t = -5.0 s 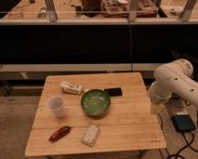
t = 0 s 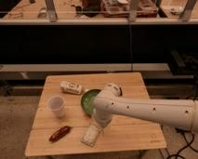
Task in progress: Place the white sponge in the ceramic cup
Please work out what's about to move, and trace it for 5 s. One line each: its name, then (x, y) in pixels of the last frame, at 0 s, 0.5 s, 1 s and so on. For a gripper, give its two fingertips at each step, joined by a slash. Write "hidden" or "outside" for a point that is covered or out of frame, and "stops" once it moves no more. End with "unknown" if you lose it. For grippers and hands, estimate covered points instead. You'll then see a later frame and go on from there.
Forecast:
robot gripper: (92, 125)/(102, 134) (90, 127)/(102, 137) (89, 128)/(101, 137) (87, 128)/(99, 137) (87, 129)/(99, 137) (86, 129)/(99, 137) (86, 130)/(98, 137) (86, 130)/(98, 137) (85, 131)/(98, 138) stops

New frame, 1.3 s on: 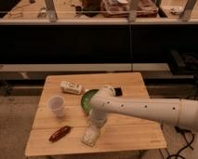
white sponge: (90, 135) (90, 135) (90, 135) (90, 135) (90, 135) (90, 135) (90, 135) (90, 135) (88, 133) (85, 130) (82, 127)
robot gripper: (87, 128)/(99, 137) (87, 128)/(99, 137) (86, 129)/(99, 137) (86, 129)/(98, 137) (86, 130)/(98, 137) (85, 130)/(98, 138) (85, 131)/(97, 138) (85, 132)/(97, 138) (83, 130)/(95, 136) (79, 127)/(91, 133) (76, 124)/(88, 130)

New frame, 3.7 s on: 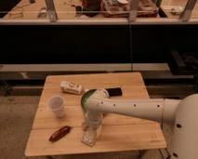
white sponge: (90, 135) (87, 132) (84, 129) (80, 125) (77, 122) (73, 119) (70, 116) (67, 112) (63, 109) (60, 106) (57, 102)
robot gripper: (84, 132)/(97, 138) (81, 129)/(93, 135) (78, 126)/(90, 132) (75, 122)/(86, 128) (72, 119)/(82, 125) (69, 116)/(79, 122) (66, 113)/(75, 119) (63, 110)/(72, 115) (59, 107)/(68, 112) (56, 104)/(65, 109) (53, 101)/(61, 106)

